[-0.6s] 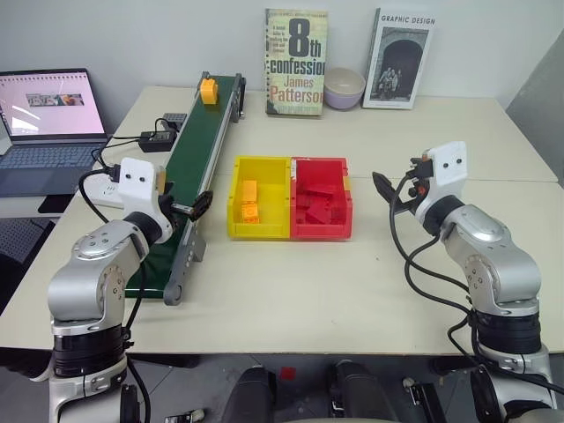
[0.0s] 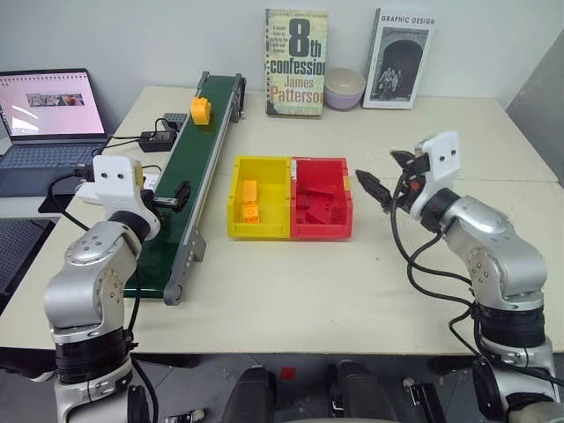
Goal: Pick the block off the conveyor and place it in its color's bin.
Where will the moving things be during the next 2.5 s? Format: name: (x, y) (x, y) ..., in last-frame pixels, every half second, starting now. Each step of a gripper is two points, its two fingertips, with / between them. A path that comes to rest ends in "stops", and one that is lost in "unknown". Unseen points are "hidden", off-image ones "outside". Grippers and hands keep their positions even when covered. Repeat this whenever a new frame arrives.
orange-yellow toy block: (201, 111) (193, 130) (183, 152) (172, 177) (171, 176) (191, 150)
left gripper: (144, 180)/(187, 182) (146, 176)/(188, 178) (152, 179)/(193, 181) (156, 180)/(195, 181) (159, 177)/(189, 178) (180, 150)/(204, 154)
right gripper: (356, 171)/(390, 152) (301, 193)/(322, 155) (293, 199)/(313, 158) (295, 200)/(315, 159) (299, 196)/(318, 156) (305, 189)/(324, 150)

